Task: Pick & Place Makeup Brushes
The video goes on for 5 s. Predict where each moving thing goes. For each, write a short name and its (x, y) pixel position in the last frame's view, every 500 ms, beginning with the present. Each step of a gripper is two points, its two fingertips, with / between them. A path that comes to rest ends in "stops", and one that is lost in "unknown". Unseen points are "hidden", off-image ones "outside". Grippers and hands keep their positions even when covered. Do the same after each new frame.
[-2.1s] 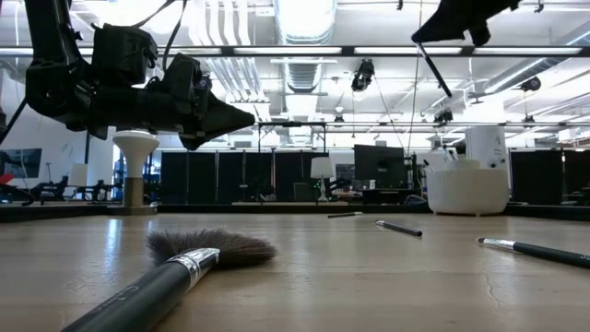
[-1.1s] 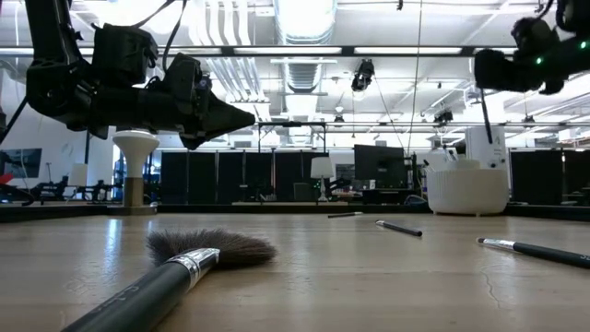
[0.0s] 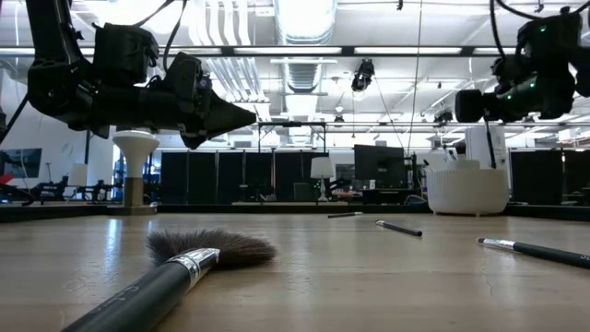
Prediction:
thin black makeup brush: (489, 140) (491, 145) (492, 150) (486, 161) (473, 172) (468, 175) stops
robot's left gripper: (253, 119)/(253, 118) (253, 120)/(253, 118) (253, 120)/(253, 118) (253, 120)/(253, 118) (253, 120)/(253, 118) (273, 132)/(274, 130) (281, 154)/(283, 153) (239, 181)/(241, 180) (165, 204)/(170, 191) (170, 264)/(174, 262) (206, 200)/(206, 200)
robot's right gripper: (483, 115)/(484, 115) (487, 124)/(487, 124) (488, 135)/(488, 135) (488, 143)/(494, 143) (481, 145)/(489, 145) (459, 135)/(459, 135) (441, 128)/(441, 128) (440, 125)/(440, 125) (442, 140)/(442, 140) (442, 133)/(442, 133) (443, 132)/(443, 132)

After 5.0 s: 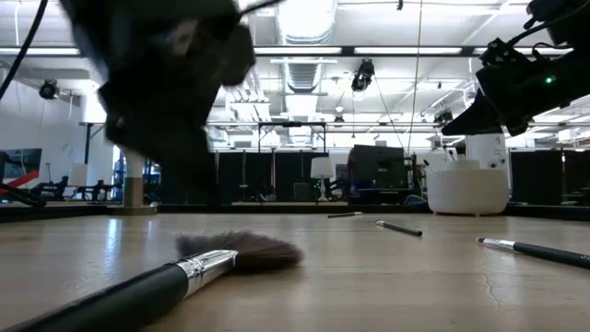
large fan makeup brush: (166, 283) (166, 283) (168, 283) (173, 273) (188, 223) (217, 186) (264, 156) (294, 130) (296, 122) (296, 124) (321, 116)
robot's left gripper: (206, 200)/(206, 200) (225, 184)/(228, 174) (230, 245)/(237, 236) (188, 278)/(188, 278) (213, 202)/(213, 202) (228, 141)/(228, 141) (273, 107)/(273, 107) (283, 90)/(283, 90) stops
robot's right gripper: (443, 132)/(443, 132) (442, 134)/(442, 134) (442, 134)/(442, 134) (442, 134)/(442, 134) (442, 134)/(442, 134) (441, 133)/(441, 133) (419, 115)/(419, 115) (369, 118)/(370, 122) (309, 112)/(316, 126) (280, 112)/(287, 124) (281, 109)/(282, 111)

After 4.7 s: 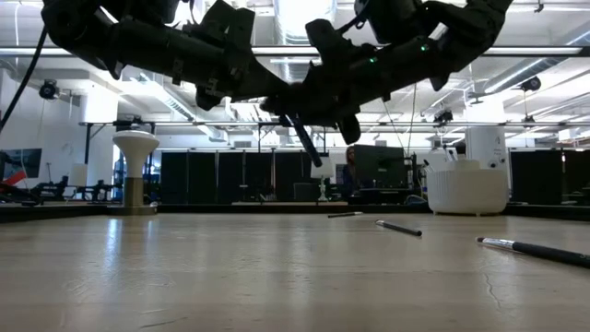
large fan makeup brush: (296, 125) (337, 111) (403, 97) (448, 105) (459, 121) (464, 124) (477, 110) (489, 104) (479, 110) (492, 125) (500, 128)
robot's left gripper: (284, 89)/(284, 89) (268, 87)/(271, 83) (244, 87)/(245, 85) (248, 92)/(249, 91) stops
robot's right gripper: (276, 113)/(280, 118) (298, 106)/(300, 107) (395, 86)/(397, 86) (440, 104)/(442, 104) (447, 120)/(449, 120) (450, 128)/(453, 127) (472, 119)/(474, 119) (483, 90)/(485, 90) (466, 104)/(467, 104) (479, 116)/(481, 116) (491, 113)/(493, 113)

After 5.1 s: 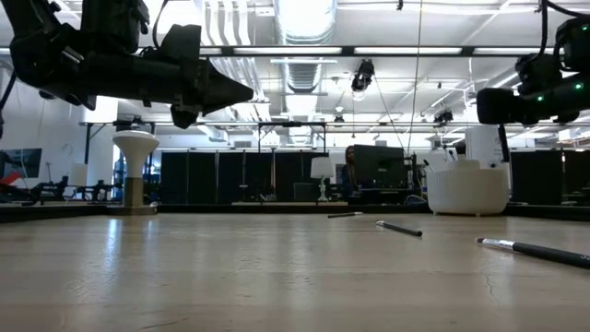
large fan makeup brush: (501, 128) (473, 111) (456, 108) (465, 112) (477, 128) (481, 141) (479, 146) (479, 147) (476, 151) (475, 154) (474, 156)
robot's left gripper: (250, 94)/(251, 93) (250, 96)/(251, 95) (250, 99)/(250, 98) (248, 104)/(249, 103) (242, 113)/(243, 112) stops
robot's right gripper: (490, 115)/(492, 115) (463, 101)/(465, 101) (435, 104)/(438, 103) (462, 106)/(466, 105) (476, 126)/(479, 126) (478, 134)/(481, 133) (478, 143)/(482, 141) (477, 145)/(482, 143) (473, 146)/(482, 143) (470, 143)/(471, 143) (465, 140)/(465, 140)

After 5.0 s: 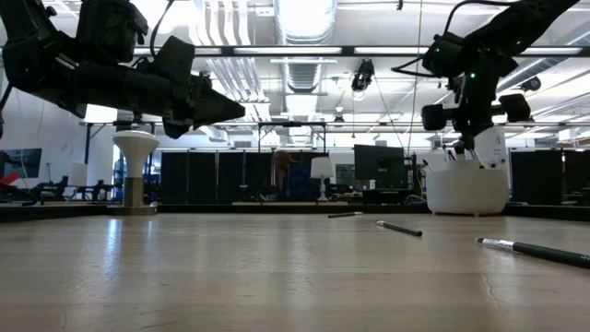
large fan makeup brush: (474, 156) (473, 164) (466, 173) (466, 173) (466, 173) (466, 173) hidden hidden hidden (466, 173) (466, 173)
black brush with silver ferrule: (539, 252) (539, 252) (539, 252) (539, 252) (539, 252) (539, 252) (539, 252) (541, 252) (522, 243) (442, 127) (447, 126)
robot's left gripper: (242, 112)/(243, 111) (242, 113)/(243, 112) (242, 113)/(243, 112) (242, 117)/(243, 115) (242, 118)/(243, 117) (239, 128)/(239, 128) (236, 133)/(236, 133) stops
robot's right gripper: (465, 140)/(465, 140) (464, 140)/(470, 139) (461, 136)/(469, 135) (430, 100)/(430, 100) (432, 113)/(432, 113) (487, 175)/(487, 175) (476, 195)/(495, 198) (487, 252)/(502, 252) (455, 229)/(456, 229) (397, 108)/(397, 108) (366, 70)/(367, 70)

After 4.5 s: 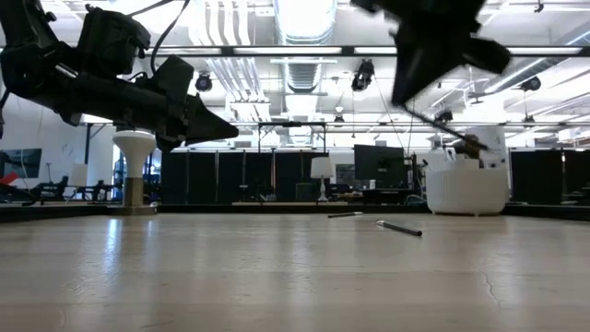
black brush with silver ferrule: (442, 127) (447, 126) (452, 126) (458, 133) (466, 145) (467, 155) (466, 166) (464, 173) stops
robot's right gripper: (397, 108)/(397, 108) (366, 70)/(367, 70) (420, 91)/(420, 91) (450, 115)/(450, 115) (454, 129)/(454, 129) (455, 139)/(456, 139) (456, 146)/(457, 145) (457, 138)/(465, 136) (425, 124)/(426, 124) (390, 175)/(396, 177) (377, 205)/(393, 207)

